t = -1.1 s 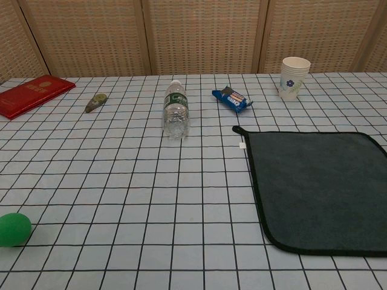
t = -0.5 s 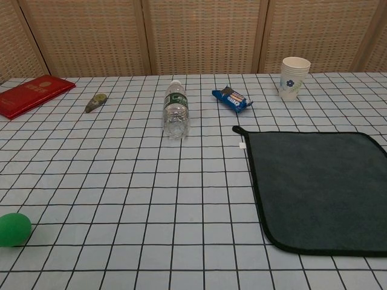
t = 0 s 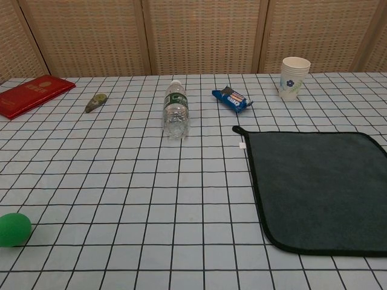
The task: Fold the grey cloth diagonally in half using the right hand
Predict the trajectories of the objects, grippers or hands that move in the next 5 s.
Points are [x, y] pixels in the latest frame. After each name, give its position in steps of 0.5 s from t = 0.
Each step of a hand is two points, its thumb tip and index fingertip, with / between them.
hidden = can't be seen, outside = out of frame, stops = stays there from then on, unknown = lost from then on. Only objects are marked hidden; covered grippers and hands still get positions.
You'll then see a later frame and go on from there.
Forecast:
grey cloth with yellow underside: [331, 191] [331, 191] [331, 191] [331, 191] [331, 191] [331, 190] [329, 190] [325, 189] [313, 183] [303, 176] [296, 171]
five-fingered robot hand: outside outside outside [386, 205]/[383, 189] [386, 204]/[382, 187] outside outside outside [355, 154]/[343, 149] [315, 135]/[303, 129] [283, 132]/[273, 127]

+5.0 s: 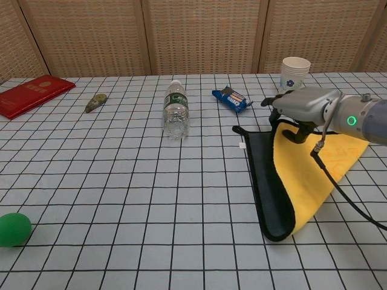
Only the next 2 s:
five-fingered robot hand: [283, 132]/[273, 127] [279, 133]/[268, 125] [278, 146]/[262, 131] [283, 129]/[253, 86] [347, 112]/[312, 52]

